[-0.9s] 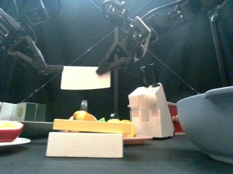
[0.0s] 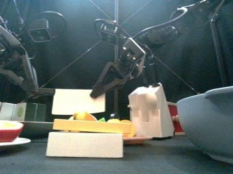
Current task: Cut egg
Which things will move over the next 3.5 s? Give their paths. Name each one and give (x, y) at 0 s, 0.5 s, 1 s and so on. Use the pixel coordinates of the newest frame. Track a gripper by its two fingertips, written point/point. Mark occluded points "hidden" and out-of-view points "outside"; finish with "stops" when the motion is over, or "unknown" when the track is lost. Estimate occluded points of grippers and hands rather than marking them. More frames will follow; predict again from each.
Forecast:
toy cleaver with black handle: (74, 101) (73, 103) (71, 106) (70, 108) (70, 113) (71, 116) (71, 117) (71, 115)
wooden knife block with knives: (151, 109) (151, 109) (151, 109) (151, 109) (151, 109) (154, 109) (155, 109) (155, 109)
left gripper: (36, 96)/(39, 93) (35, 98)/(38, 95) (33, 99)/(36, 96) (32, 100)/(35, 97) (34, 101)/(37, 98) (35, 102)/(38, 99) stops
right gripper: (92, 97)/(91, 95) (92, 101)/(90, 99) (90, 104)/(89, 101) (89, 106)/(88, 104) (90, 115)/(89, 112) (93, 119)/(91, 116) (93, 119)/(92, 117) (92, 117)/(91, 114)

